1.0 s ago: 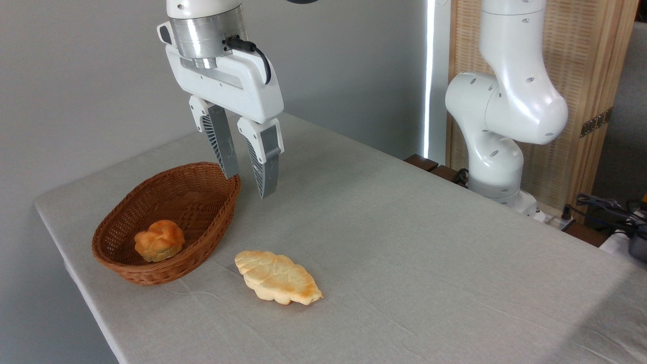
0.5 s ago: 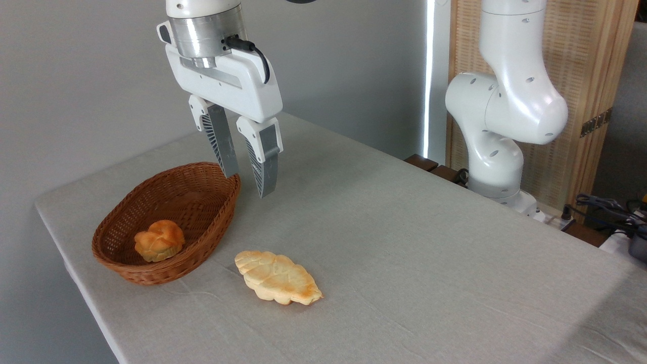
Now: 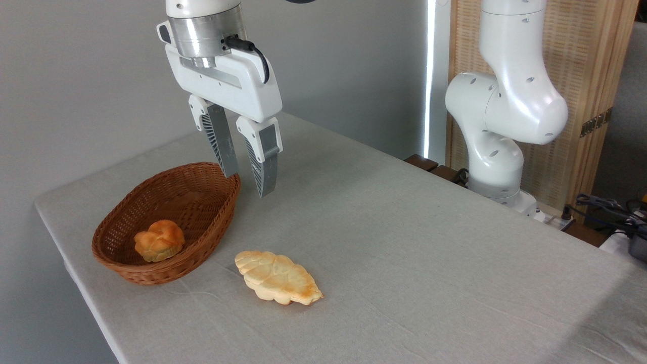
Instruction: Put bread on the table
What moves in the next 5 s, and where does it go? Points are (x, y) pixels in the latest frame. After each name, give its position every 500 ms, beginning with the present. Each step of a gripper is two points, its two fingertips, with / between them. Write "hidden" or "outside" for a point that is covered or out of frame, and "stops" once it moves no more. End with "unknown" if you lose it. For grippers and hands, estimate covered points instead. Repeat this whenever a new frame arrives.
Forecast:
round golden bread bun: (159, 241) (159, 241) (159, 241) (159, 241) (159, 241) (158, 240) (156, 238) (156, 239) (146, 230) (194, 217) (259, 217)
robot gripper: (228, 179)/(262, 198) (228, 179)/(262, 198) (195, 185)/(229, 205) (162, 191)/(196, 211) (140, 204)/(175, 225) (139, 222)/(174, 243) (145, 233)/(176, 254) (149, 235)/(169, 250) (139, 224)/(157, 238) (184, 210)/(205, 223) (250, 207)/(271, 221)

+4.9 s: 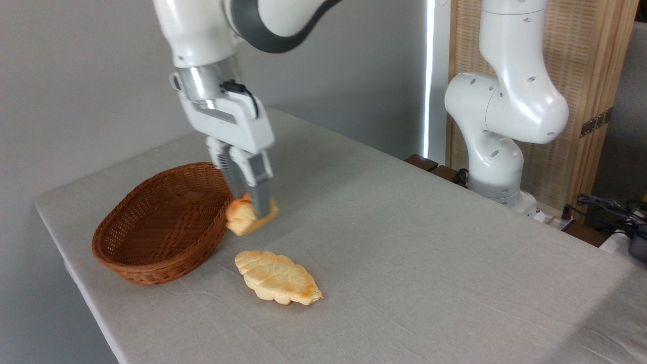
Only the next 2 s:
round golden bread bun: (251, 213) (293, 230) (302, 246) stops
robot gripper: (242, 205)/(263, 218) (284, 216)/(305, 230) (271, 211)/(295, 227) (251, 202)/(283, 218) (231, 193)/(271, 209)

